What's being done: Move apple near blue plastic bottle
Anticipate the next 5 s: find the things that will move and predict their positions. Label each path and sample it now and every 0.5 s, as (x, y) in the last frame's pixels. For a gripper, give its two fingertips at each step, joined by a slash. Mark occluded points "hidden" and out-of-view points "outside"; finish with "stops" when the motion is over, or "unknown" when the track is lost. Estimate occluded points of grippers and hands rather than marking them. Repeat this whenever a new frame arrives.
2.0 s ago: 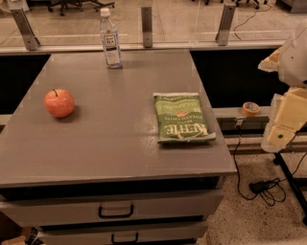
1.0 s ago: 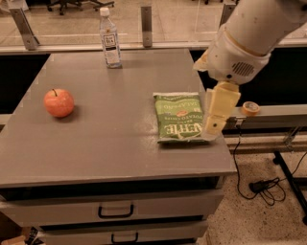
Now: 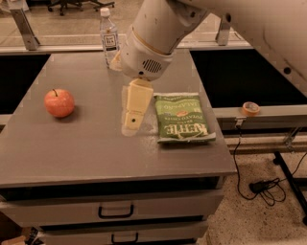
red apple: (59, 103) (59, 103) (59, 103) (59, 103) (59, 103) (59, 103) (59, 103) (63, 94) (67, 89) (76, 85) (102, 71)
robot gripper: (129, 132)/(111, 67) (110, 123)/(95, 61) (88, 111)/(75, 52) (73, 112)/(69, 58) (57, 116)/(65, 69) (50, 118)/(60, 83) (49, 115)/(55, 95) (53, 105)/(58, 87) (58, 100)/(63, 82) (66, 96)/(72, 78) (93, 82)/(98, 64)

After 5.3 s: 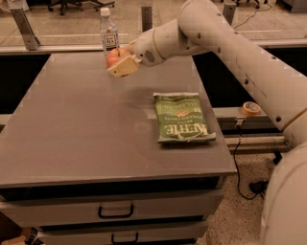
red apple: (120, 62) (130, 54) (139, 47) (135, 51) (131, 55) (130, 55) (129, 56) (130, 61) stops
robot gripper: (111, 72)/(115, 56) (121, 62)/(125, 47) (130, 55)/(133, 41) (125, 57)/(129, 45) (121, 60)/(125, 48) (120, 60)/(124, 49) (118, 61)/(122, 50) (113, 67)/(123, 48) (112, 68)/(123, 47) (130, 56)/(145, 31) (165, 37)/(186, 1)

